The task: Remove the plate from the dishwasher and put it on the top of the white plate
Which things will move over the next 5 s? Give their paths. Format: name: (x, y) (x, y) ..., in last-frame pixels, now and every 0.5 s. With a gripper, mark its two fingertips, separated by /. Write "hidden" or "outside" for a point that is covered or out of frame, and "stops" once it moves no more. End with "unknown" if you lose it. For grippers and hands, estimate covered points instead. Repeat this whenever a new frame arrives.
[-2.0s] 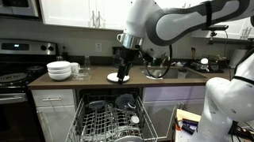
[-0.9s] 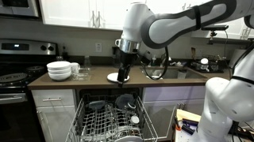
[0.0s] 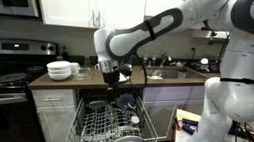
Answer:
gripper: (118, 97)/(115, 106) (116, 102)/(114, 112) (115, 104)/(113, 114) (116, 107)/(115, 118) (114, 117)/(113, 129) (115, 126)/(114, 139) (117, 131)/(116, 140) (117, 133)/(116, 140) (117, 131)/(116, 140) (117, 133)/outside (117, 136)/outside

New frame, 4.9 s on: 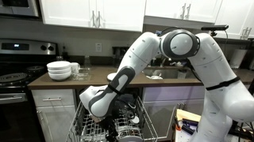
light grey plate: (129, 140) (129, 140) (129, 140) (129, 136) (129, 132) (130, 127) (130, 120) (128, 114) (127, 112) (125, 109) (124, 107)
gripper: (117, 135)/outside (117, 139)/outside (117, 140)/outside (120, 136)/(120, 137) (122, 130)/(122, 130) (122, 123)/(122, 124) (122, 118)/(122, 119) (120, 113)/(120, 114) (119, 108)/(119, 109) stops

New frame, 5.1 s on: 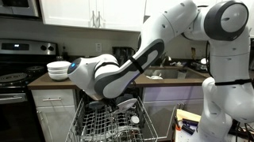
light grey plate: (123, 106) (118, 101) hidden hidden hidden hidden hidden hidden hidden hidden hidden
gripper: (117, 107)/(117, 108) (110, 100)/(110, 101) (107, 95)/(107, 96) (107, 95)/(107, 96) (106, 96)/(106, 97) (104, 96)/(104, 97) (105, 95)/(105, 96) (111, 92)/(111, 93) (117, 86)/(117, 87) (119, 81)/(119, 82) (119, 83)/(119, 83)

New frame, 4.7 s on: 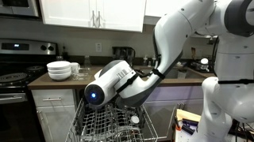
gripper: (119, 81)/(119, 82) (117, 82)/(117, 83) (115, 79)/(115, 79) (116, 78)/(116, 79) (117, 77)/(116, 77) (117, 78)/(116, 78) (116, 80)/(116, 80) (114, 78)/(114, 78) stops

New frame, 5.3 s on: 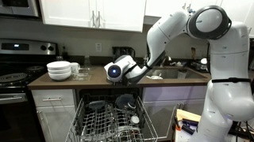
gripper: (116, 78)/(116, 78) (117, 77)/(117, 78) (116, 76)/(115, 77) (114, 75)/(114, 77) (114, 74)/(114, 78) (113, 75)/(112, 80) (112, 77)/(112, 81) (112, 76)/(111, 82) (111, 73)/(110, 82) (107, 72)/(106, 83) (103, 72)/(102, 84)

